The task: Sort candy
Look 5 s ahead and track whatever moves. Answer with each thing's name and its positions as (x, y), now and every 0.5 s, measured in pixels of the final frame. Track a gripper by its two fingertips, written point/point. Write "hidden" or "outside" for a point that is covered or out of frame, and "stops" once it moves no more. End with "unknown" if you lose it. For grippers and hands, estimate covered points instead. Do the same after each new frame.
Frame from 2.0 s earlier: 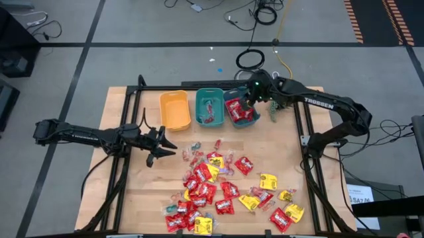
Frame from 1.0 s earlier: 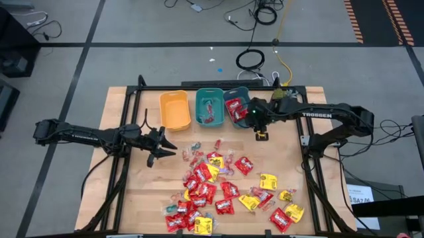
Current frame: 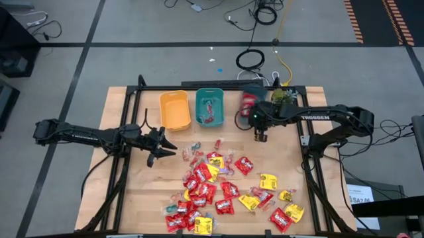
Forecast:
robot's right gripper: (256, 124)/(256, 124) (252, 125)/(252, 125) (253, 123)/(253, 123) (254, 122)/(254, 122) (252, 122)/(252, 122) (252, 122)/(252, 121) (251, 122)/(251, 121) (251, 123)/(251, 120) (251, 118)/(252, 112) (248, 123)/(253, 119) (249, 148)/(255, 144)

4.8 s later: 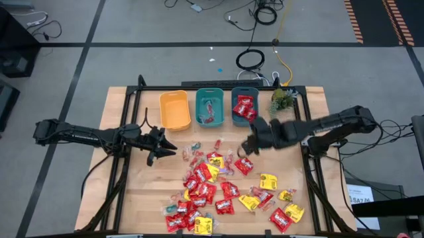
small clear-wrapped pink candy: (186, 155) (186, 155) (186, 155) (186, 155) hidden (186, 155) hidden hidden hidden hidden (207, 106)
robot's left gripper: (177, 149)/(176, 154) (178, 145)/(177, 150) (182, 140)/(182, 146) (195, 152)/(196, 158) (196, 144)/(199, 150) (195, 142)/(199, 150) (186, 149)/(189, 157) (184, 153)/(187, 160) (189, 157)/(189, 158) (202, 146)/(202, 146) (209, 109)/(209, 109)
robot's right gripper: (248, 137)/(254, 133) (253, 156)/(258, 152) (260, 159)/(265, 155) (262, 160)/(265, 155) (262, 163)/(265, 158) (262, 160)/(265, 155) stops

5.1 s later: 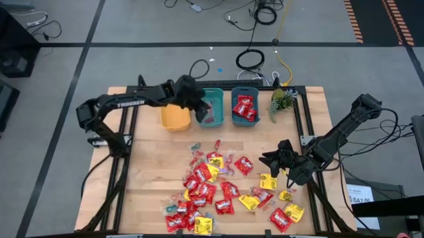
yellow candy packet: (268, 182) (268, 182) (268, 182) (268, 182) hidden hidden hidden hidden hidden (174, 102) (174, 104)
robot's left gripper: (209, 106)/(210, 108) (210, 95)/(212, 100) (208, 98)/(211, 102) (205, 123)/(207, 127) (202, 152)/(204, 158) (195, 171)/(196, 176) (177, 163)/(176, 169) (164, 154)/(164, 160) stops
robot's right gripper: (259, 158)/(262, 154) (259, 158)/(262, 154) (259, 160)/(262, 156) (262, 175)/(265, 165) (269, 180)/(272, 170) (267, 183)/(269, 172) (266, 181)/(268, 176) (259, 165)/(259, 165) (201, 118)/(201, 118) (176, 101)/(177, 100) (173, 104)/(179, 99)

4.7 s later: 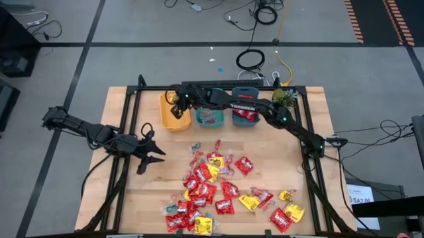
red Skittles packet: (244, 165) (244, 165) (244, 165) (244, 165) (244, 165) (244, 165) (243, 165) (239, 166) (242, 160) (242, 131) (242, 106)
robot's left gripper: (166, 155)/(164, 161) (166, 156)/(164, 162) (169, 151)/(168, 157) (172, 148)/(171, 154) (172, 137)/(173, 142) (174, 132)/(174, 136) (174, 132)/(174, 136) (174, 133)/(175, 139) stops
robot's right gripper: (175, 102)/(177, 100) (174, 106)/(180, 100) (201, 110)/(208, 102) (232, 127)/(240, 121) (249, 156)/(256, 152) (253, 163)/(260, 158) (248, 163)/(255, 156) (241, 171)/(247, 165) (247, 165)/(248, 164) (246, 130)/(246, 130) (246, 105)/(250, 104)

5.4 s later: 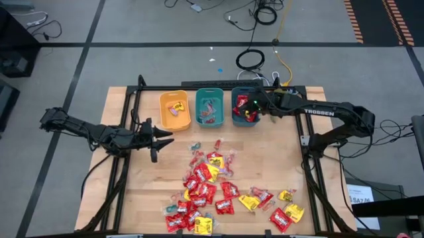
small clear-wrapped pink candy: (230, 157) (230, 157) hidden hidden hidden hidden (215, 124) (211, 117) (205, 110) stops
robot's right gripper: (244, 106)/(253, 102) (237, 109)/(247, 104) (225, 132)/(229, 123) (232, 155)/(233, 147) (233, 161)/(233, 154) (237, 157)/(237, 157) (225, 131)/(225, 131) (203, 98)/(203, 97) (207, 96)/(212, 91) (206, 100)/(212, 93) (211, 132)/(213, 124)

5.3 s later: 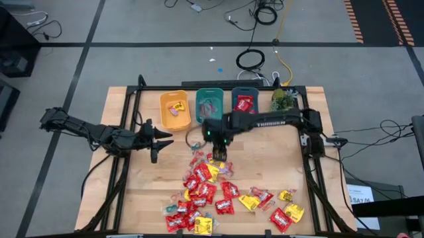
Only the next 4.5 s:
yellow and purple candy packet: (217, 164) hidden hidden hidden (223, 159) (204, 137) (181, 115) (174, 107) stops
robot's right gripper: (216, 152)/(217, 144) (218, 165)/(219, 157) (222, 163)/(223, 159) (224, 161)/(224, 161) (225, 158)/(225, 157) (204, 134)/(204, 134) (175, 105)/(176, 104) (172, 104)/(176, 99) (174, 108)/(179, 102) (179, 111)/(182, 104)

